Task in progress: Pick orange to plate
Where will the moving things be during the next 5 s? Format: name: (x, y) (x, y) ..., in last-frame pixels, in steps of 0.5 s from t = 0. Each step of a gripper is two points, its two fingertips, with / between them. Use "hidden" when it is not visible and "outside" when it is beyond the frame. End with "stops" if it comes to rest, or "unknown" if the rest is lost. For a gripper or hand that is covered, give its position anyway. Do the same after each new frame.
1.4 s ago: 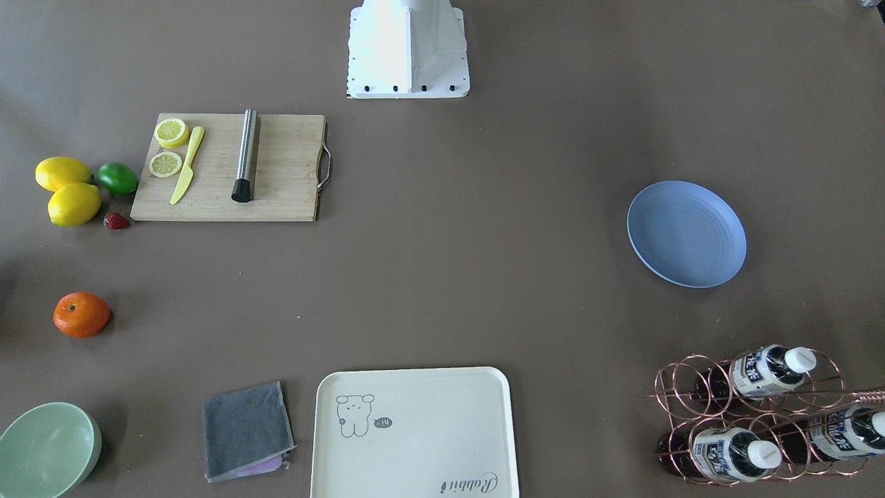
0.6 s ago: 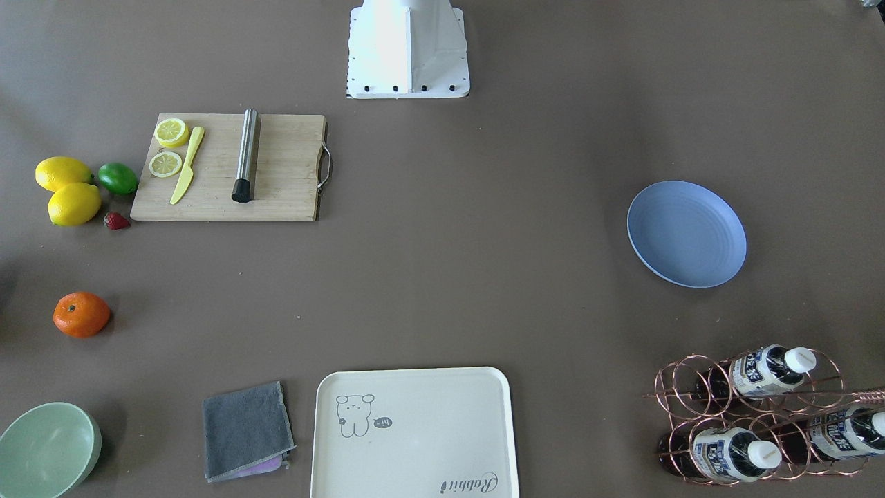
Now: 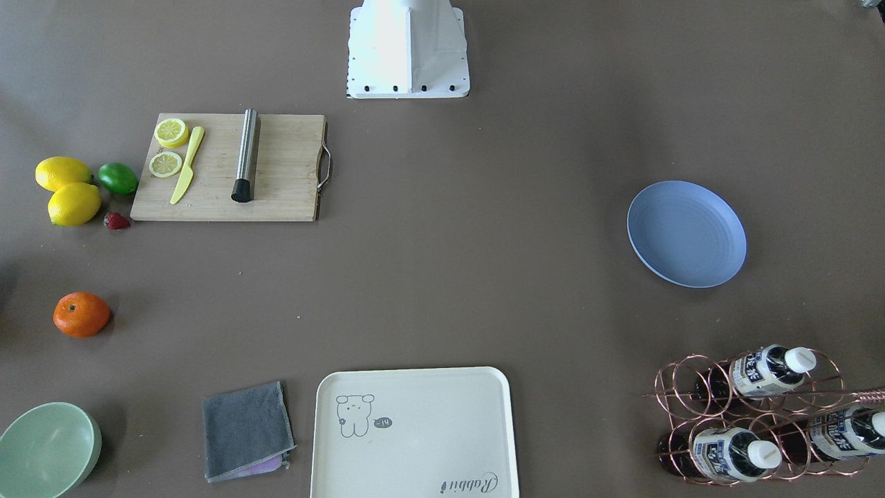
robot's left gripper: outside outside outside outside outside outside outside outside outside/(856, 219) (806, 248)/(768, 240) (768, 250)/(737, 242)
robot's right gripper: outside outside outside outside outside (73, 274)/(9, 278) (96, 315)/(38, 321) (96, 313)/(38, 319) (96, 306)/(37, 314) (88, 298)/(28, 305) (87, 298)/(26, 304)

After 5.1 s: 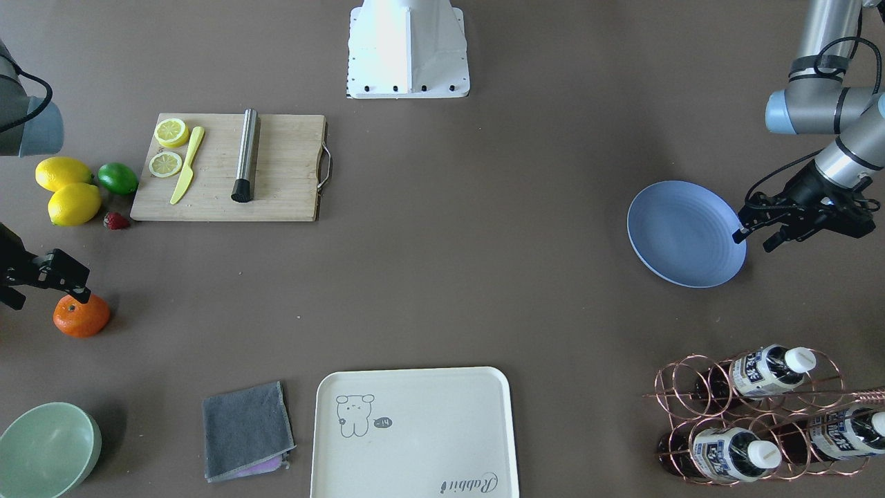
blue plate: (686, 234) (683, 230) (681, 227) (654, 225) (606, 227) (530, 236) (454, 245) (411, 250) stops
robot's left gripper: (764, 250)/(734, 241) (752, 246)/(729, 238) (735, 242)/(730, 240) (707, 232)/(705, 231) (601, 249)/(599, 249) (497, 259)/(495, 258) (471, 251)/(468, 251) (529, 250)/(491, 243) (724, 242)/(678, 230) outside/(838, 214) outside/(873, 198)
robot's right gripper: (86, 298)/(26, 304) (86, 299)/(25, 305) (86, 299)/(26, 305) (87, 299)/(26, 305) (87, 299)/(26, 305) (88, 298)/(28, 305) (89, 299)/(29, 305) (90, 299)/(29, 306) (85, 300)/(24, 306) (70, 300)/(9, 307) (56, 303)/outside

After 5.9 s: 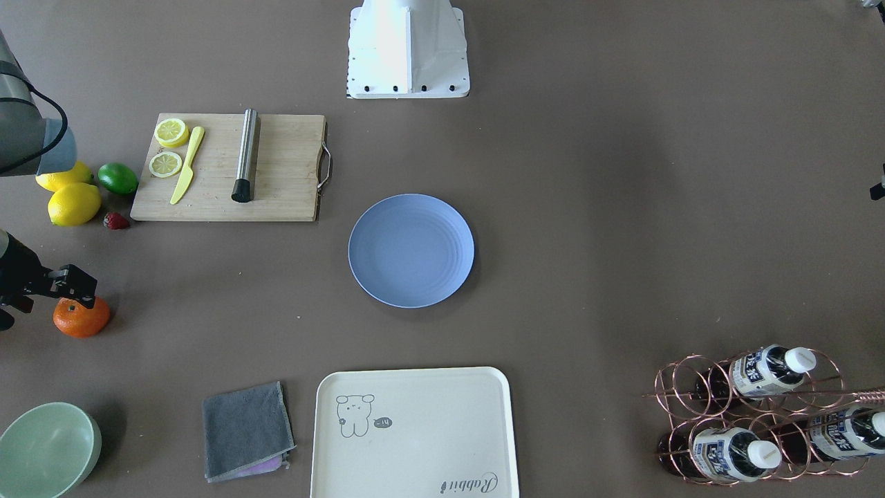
orange: (82, 314) (79, 315) (77, 315) (80, 315) (111, 310) (216, 293) (350, 269) (382, 252) (405, 240) (410, 243) (415, 246)
robot's left gripper: outside/(873, 196) outside/(872, 195) outside/(872, 195) outside/(873, 196) outside/(872, 196) outside/(872, 196) outside/(872, 196) outside/(871, 191) outside/(870, 191) outside/(865, 187) outside/(859, 181)
robot's right gripper: (92, 304)/(35, 308) (103, 309)/(46, 313) (104, 313)/(48, 317) (107, 318)/(57, 321) (125, 315)/(79, 318) (253, 297)/(210, 292) (389, 276)/(350, 262) (420, 255)/(383, 242) (423, 251)/(387, 239) (431, 254)/(394, 243) (407, 280)/(356, 267)

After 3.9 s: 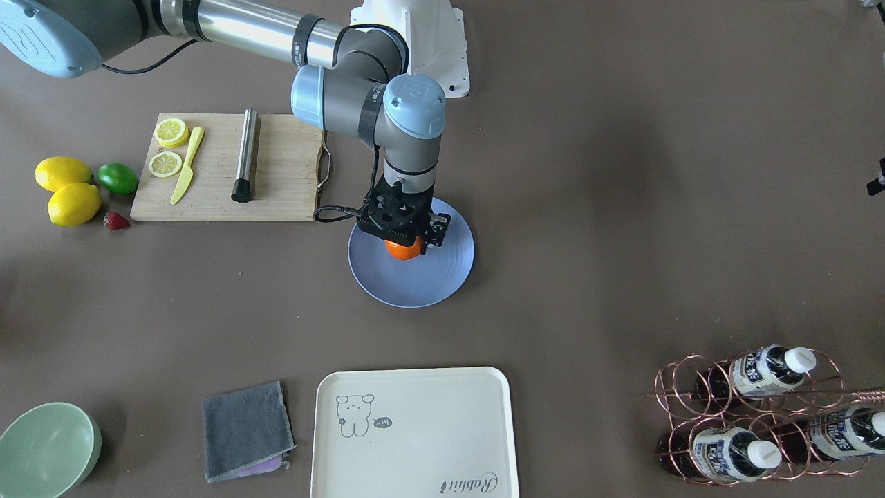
robot's left gripper: outside/(870, 191) outside/(868, 188) outside/(859, 182) outside/(862, 179) outside/(884, 179) outside outside outside outside outside outside
robot's right gripper: (422, 251)/(386, 238) (427, 254)/(391, 243) (426, 268)/(377, 256) (290, 289)/(231, 279) (80, 268)/(9, 269) outside outside outside outside stops

